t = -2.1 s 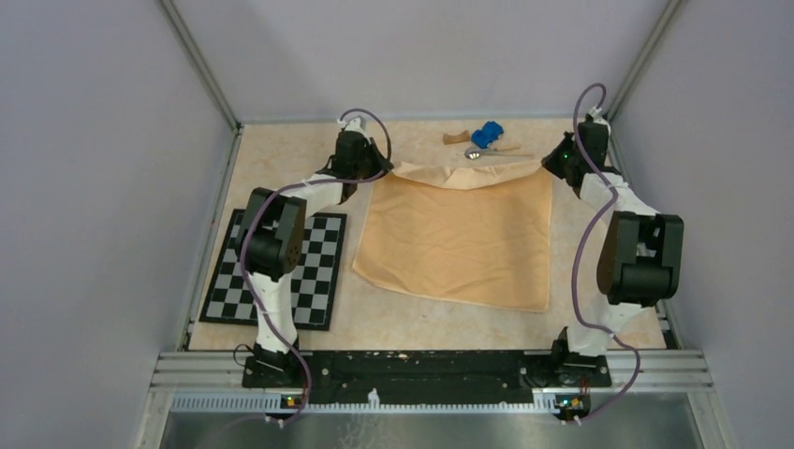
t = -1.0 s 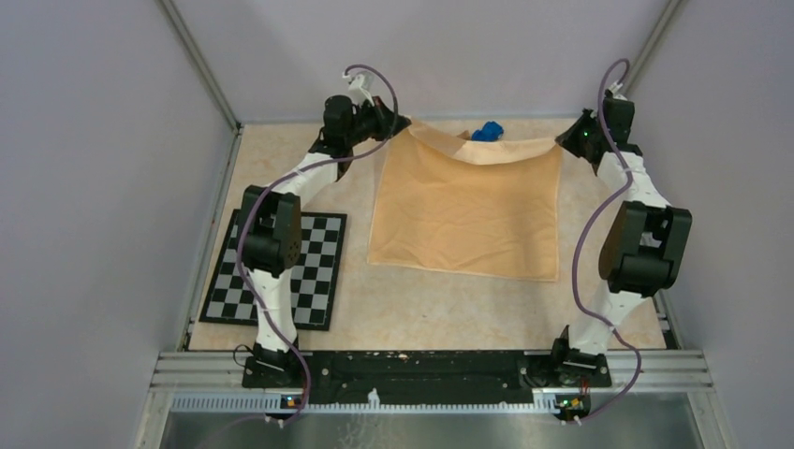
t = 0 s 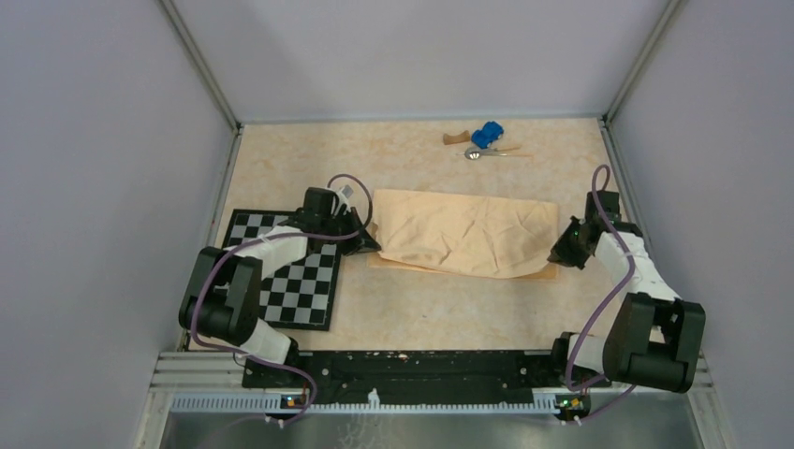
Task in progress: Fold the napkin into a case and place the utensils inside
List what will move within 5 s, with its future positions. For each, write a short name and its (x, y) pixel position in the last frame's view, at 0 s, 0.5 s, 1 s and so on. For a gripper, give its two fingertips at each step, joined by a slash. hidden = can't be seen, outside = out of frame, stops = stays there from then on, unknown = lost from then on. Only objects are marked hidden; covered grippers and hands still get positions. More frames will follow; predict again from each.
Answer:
peach cloth napkin: (465, 234) (465, 234) (465, 234) (465, 234) (465, 235) (464, 236) (463, 232) (461, 228) (459, 224) stops
robot's left gripper: (380, 248)/(380, 248) (383, 250)/(383, 250) (382, 256)/(382, 256) (381, 258)/(381, 258) (360, 254)/(374, 249) (378, 239)/(396, 231) (385, 202)/(402, 194) (380, 189)/(397, 179) (380, 180)/(398, 172) (377, 177)/(395, 169) (373, 178)/(395, 169)
robot's right gripper: (551, 259)/(551, 259) (555, 256)/(555, 256) (555, 256)/(555, 256) (552, 263)/(552, 263) (553, 254)/(566, 265) (533, 220)/(551, 234) (527, 201)/(544, 213) (528, 188)/(543, 199) (523, 179)/(539, 189) (520, 183)/(532, 195) (512, 180)/(529, 190)

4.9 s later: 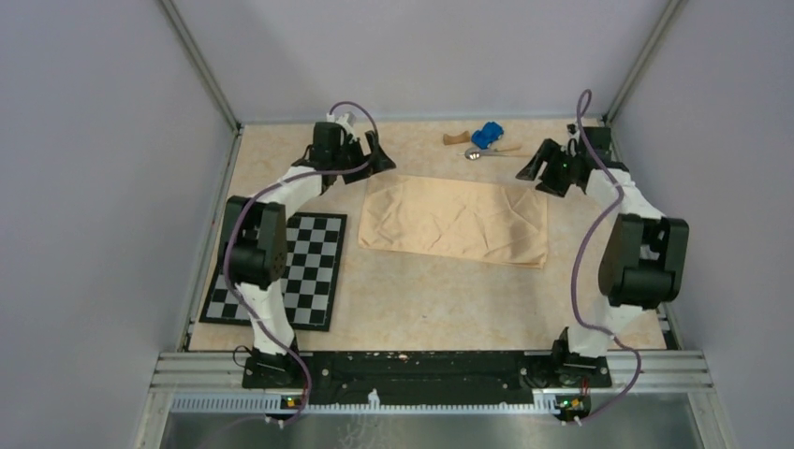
peach cloth napkin: (454, 220) (454, 220) (454, 220) (461, 223) (463, 223) (463, 223) (463, 224) (466, 230) (469, 235) stops
robot's left gripper: (371, 175)/(394, 166) (372, 231)/(394, 221) (370, 230)/(395, 223) (369, 242)/(394, 236) (362, 251)/(380, 248) (364, 250)/(372, 249) (365, 248)/(365, 248) (382, 270)/(382, 270) (366, 287)/(380, 285) (372, 277)/(389, 276) (368, 270)/(385, 270)
robot's right gripper: (518, 177)/(535, 188) (515, 241)/(529, 254) (513, 231)/(529, 243) (524, 250)/(540, 263) (528, 243)/(545, 255) (530, 244)/(547, 256) (543, 245)/(560, 258) (547, 233)/(568, 243) (551, 230)/(572, 236) (545, 222)/(562, 225) (543, 227)/(558, 228)

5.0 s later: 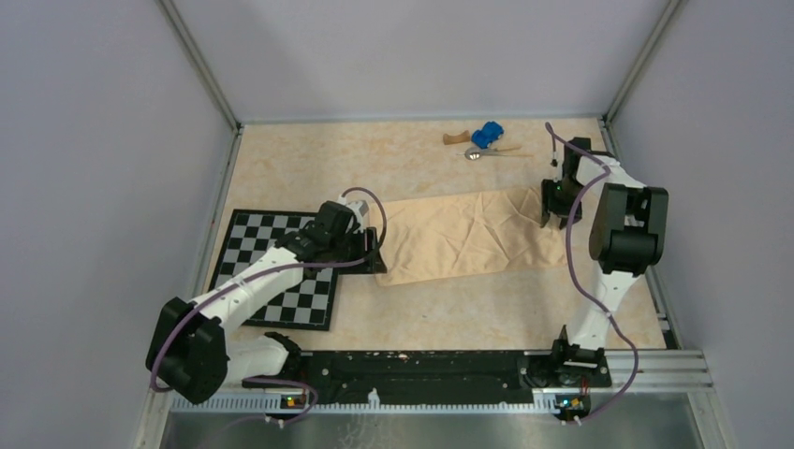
peach cloth napkin: (469, 236) (469, 236) (471, 236) (493, 237) (479, 240) (459, 241) (452, 241) (449, 241) stops
robot's right gripper: (542, 227)/(558, 228) (545, 227)/(561, 228) (552, 229)/(553, 229) (579, 231)/(579, 231) (534, 225)/(534, 225) (464, 234)/(464, 234) (438, 235)/(438, 235) (426, 234)/(426, 234) (420, 226)/(420, 226) (416, 230)/(416, 230) (413, 230)/(413, 230)

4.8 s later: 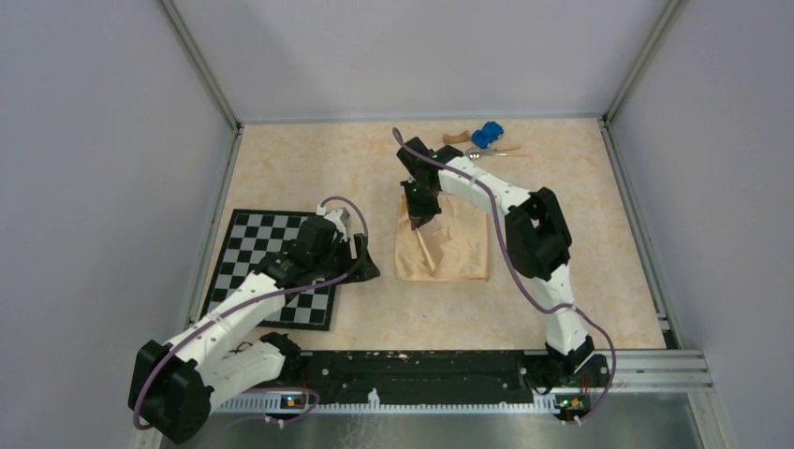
robot's left gripper: (355, 276)/(378, 273) (355, 275)/(378, 272) (353, 275)/(377, 272) (380, 270)/(397, 268) (392, 271)/(398, 270) (374, 267)/(390, 264) (387, 271)/(404, 268) (399, 271)/(403, 270) (399, 270)/(401, 270) (395, 240)/(410, 238) (410, 207)/(422, 202)
robot's right gripper: (414, 229)/(414, 229) (411, 231)/(411, 231) (395, 233)/(417, 232) (437, 248)/(447, 252) (423, 254)/(427, 255) (406, 246)/(415, 251) (459, 260)/(463, 261) (477, 272)/(478, 272) (481, 269)/(484, 270) (472, 242)/(482, 246) (471, 199)/(481, 206)

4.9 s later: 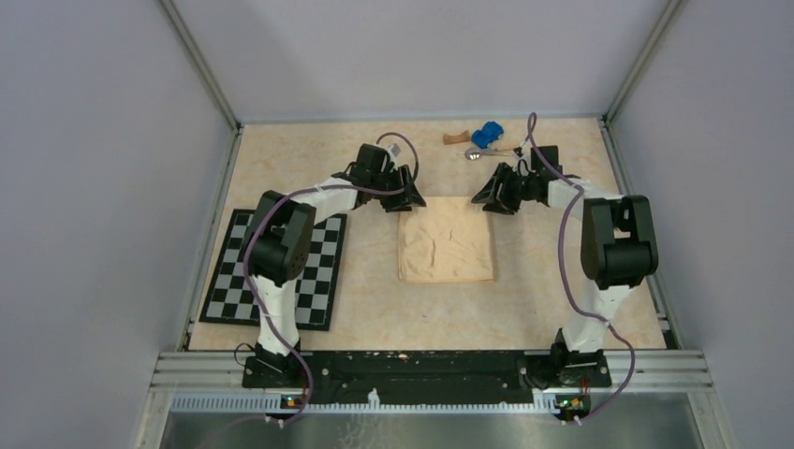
robot's left gripper: (411, 208)/(424, 203) (401, 202)/(413, 196) (412, 195)/(427, 189) (408, 193)/(425, 188) (407, 200)/(428, 195) (411, 253)/(431, 251) (406, 257)/(426, 255) (406, 257)/(426, 255) (406, 257)/(426, 255) (403, 256)/(425, 253) (413, 215)/(435, 212)
robot's right gripper: (472, 201)/(482, 208) (472, 190)/(481, 197) (470, 179)/(479, 187) (470, 187)/(479, 197) (453, 222)/(465, 229) (460, 254)/(472, 263) (464, 268)/(477, 276) (465, 262)/(479, 271) (468, 244)/(482, 253) (472, 239)/(485, 247) (457, 235)/(468, 242)

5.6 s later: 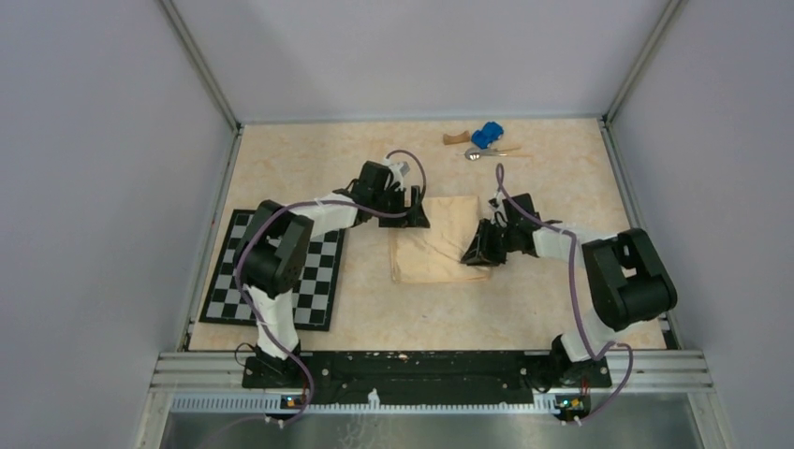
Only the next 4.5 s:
peach cloth napkin: (438, 239) (450, 265) (451, 267) (454, 256) stops
robot's left gripper: (406, 226)/(428, 226) (427, 277)/(450, 277) (423, 265)/(447, 266) (433, 282)/(456, 284) (424, 264)/(449, 270) (405, 265)/(431, 270) (403, 268)/(430, 272) (403, 268)/(429, 272) (393, 283)/(416, 285) (390, 289)/(405, 289)
robot's right gripper: (463, 260)/(468, 262) (473, 241)/(483, 243) (487, 259)/(490, 260) (477, 228)/(492, 231) (503, 283)/(509, 288) (502, 287)/(505, 289) (497, 289)/(501, 291) (498, 290)/(500, 291) (488, 284)/(488, 284) (439, 239)/(439, 239)

